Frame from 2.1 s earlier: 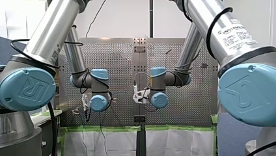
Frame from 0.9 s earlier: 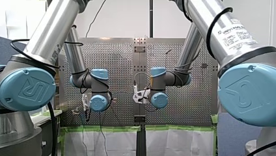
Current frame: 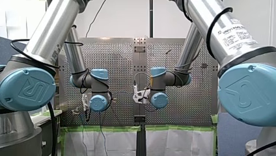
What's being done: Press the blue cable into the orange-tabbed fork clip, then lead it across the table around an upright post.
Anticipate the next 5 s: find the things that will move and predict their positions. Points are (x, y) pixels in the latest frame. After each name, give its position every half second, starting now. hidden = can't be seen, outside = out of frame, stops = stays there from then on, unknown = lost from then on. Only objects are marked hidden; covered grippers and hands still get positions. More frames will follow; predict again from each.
robot's left gripper: (108, 95) (108, 95) (108, 95) (108, 95) (108, 95) (108, 95) (108, 95) (108, 95) (110, 107) (111, 105) (112, 97)
robot's right gripper: (148, 92) (148, 92) (148, 92) (148, 92) (148, 92) (148, 92) (148, 92) (148, 92) (149, 101) (151, 105) (143, 94)

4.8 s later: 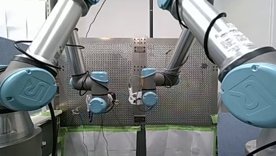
blue cable: (101, 120) (100, 122) (99, 125) (98, 125) (98, 124) (98, 123) (97, 122) (97, 122) stops
robot's left gripper: (113, 96) (109, 99) (106, 105) (102, 109) (97, 106) (93, 106) (96, 107) (96, 106) stops
robot's right gripper: (145, 95) (139, 99) (139, 108) (137, 112) (136, 108) (138, 108) (140, 108) (141, 108) (141, 108) (141, 108) (145, 105)

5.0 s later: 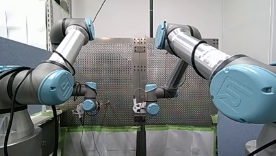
robot's left gripper: (97, 106) (96, 107) (97, 111) (97, 111) (99, 105) (101, 105) (104, 104) (105, 106) stops

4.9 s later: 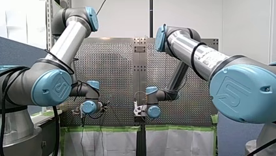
blue cable: (103, 122) (103, 122) (103, 122) (103, 122) (103, 122) (103, 122) (103, 122) (103, 122) (103, 122) (103, 121) (104, 116)
robot's left gripper: (104, 107) (103, 107) (104, 107) (109, 105) (112, 103) (115, 107) (116, 104) (115, 105) (115, 105) (116, 105) (120, 96)
robot's right gripper: (146, 108) (146, 108) (146, 108) (147, 108) (147, 108) (147, 108) (147, 108) (147, 108) (147, 108) (149, 105) (149, 95)

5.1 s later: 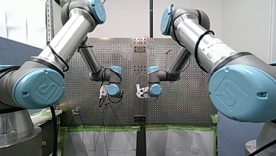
blue cable: (104, 115) (105, 111) (106, 107) (108, 106) (109, 105) (110, 103) (111, 101) (113, 99) (114, 99) (116, 100) (117, 100)
robot's left gripper: (120, 94) (122, 82) (122, 66) (122, 57) (123, 51) (126, 44) (130, 38) (136, 37) (143, 39) (146, 38) (152, 43)
robot's right gripper: (149, 93) (150, 80) (151, 67) (152, 51) (153, 43) (159, 39) (165, 36) (171, 36) (177, 37) (182, 38) (187, 39)

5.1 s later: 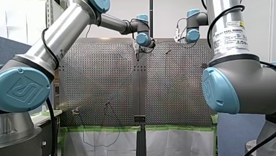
blue cable: (118, 100) (119, 102) (119, 103) (119, 104) (120, 103) (121, 102) (122, 101) (124, 99) (126, 98) (130, 95) (133, 94)
robot's left gripper: (153, 44) (158, 47) (158, 55) (157, 60) (156, 60) stops
robot's right gripper: (188, 39) (193, 44) (192, 53) (189, 63) (189, 69) (189, 77) (190, 81) (190, 87) (190, 91) (191, 100) (194, 111)

